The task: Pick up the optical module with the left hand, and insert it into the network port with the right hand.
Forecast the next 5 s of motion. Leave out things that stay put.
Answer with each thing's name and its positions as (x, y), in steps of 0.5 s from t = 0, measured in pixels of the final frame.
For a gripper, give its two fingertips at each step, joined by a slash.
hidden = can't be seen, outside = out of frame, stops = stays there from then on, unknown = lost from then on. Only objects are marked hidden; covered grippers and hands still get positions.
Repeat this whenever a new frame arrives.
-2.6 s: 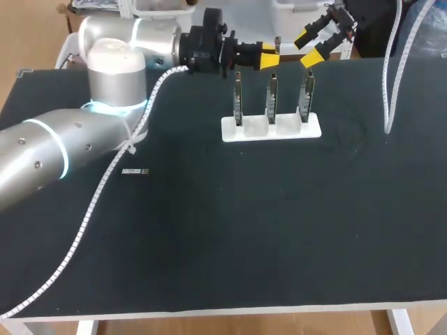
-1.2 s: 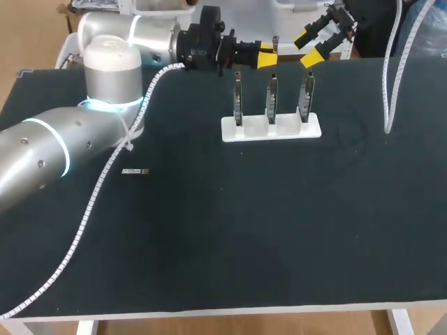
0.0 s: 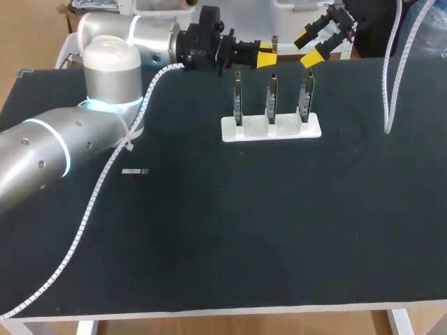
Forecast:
robot's left gripper: (277, 53)/(276, 57) (277, 53)/(276, 57) (277, 53)/(276, 57) (277, 53)/(276, 57) (277, 53)/(276, 57) (277, 53)/(276, 57) (277, 53)/(276, 57) (277, 54)/(277, 57) (277, 54)/(276, 58) (278, 45)/(275, 66) (278, 43)/(274, 68)
robot's right gripper: (303, 63)/(296, 46) (303, 63)/(296, 46) (301, 60)/(294, 44) (298, 54)/(291, 38) (287, 52)/(281, 36) (281, 53)/(275, 37) (278, 51)/(272, 35) (276, 43)/(275, 40) (276, 43)/(275, 40) (277, 42)/(276, 39) (281, 41)/(280, 38)

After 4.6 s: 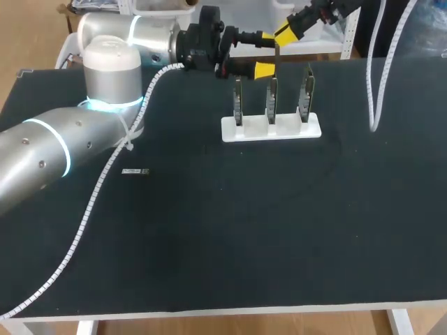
small silver optical module: (277, 50) (281, 48) (284, 47) stops
robot's left gripper: (278, 43)/(274, 68) (278, 43)/(274, 68) (274, 42)/(270, 67) (261, 31)/(258, 57) (249, 28)/(246, 53) (244, 36)/(243, 59) (244, 37)/(245, 60) stops

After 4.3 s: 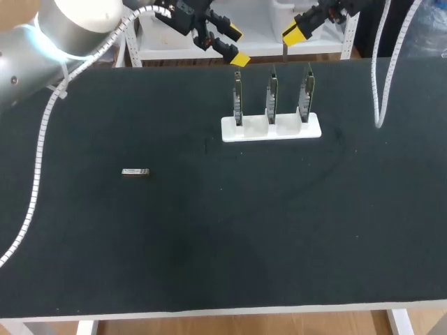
small silver optical module: (285, 49) (286, 48) (287, 48) (288, 47) (290, 47) (291, 47) (288, 49) (282, 54) (277, 57) stops
robot's left gripper: (240, 38)/(246, 61) (239, 37)/(246, 60) (247, 42)/(253, 65) (252, 45)/(257, 67) (253, 49)/(259, 71) stops
robot's right gripper: (285, 41)/(284, 38) (286, 40)/(285, 37) (287, 40)/(286, 37) (290, 40)/(289, 37) (291, 40)/(290, 38) (292, 40)/(291, 37) (290, 42)/(289, 39) (282, 46)/(281, 43) (278, 51)/(277, 49) (275, 51)/(274, 48) (278, 50)/(277, 47)

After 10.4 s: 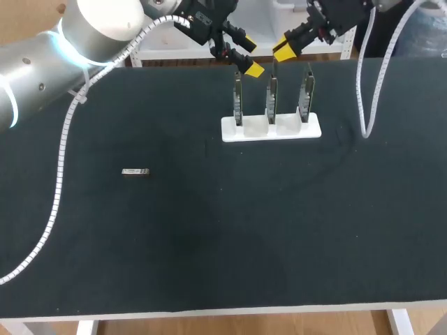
robot's right gripper: (276, 56)/(274, 53) (274, 56)/(273, 53) (275, 57)/(274, 53) (278, 52)/(277, 49) (281, 45)/(280, 42) (281, 48)/(279, 45) (281, 49)/(279, 45) (280, 50)/(279, 46) stops

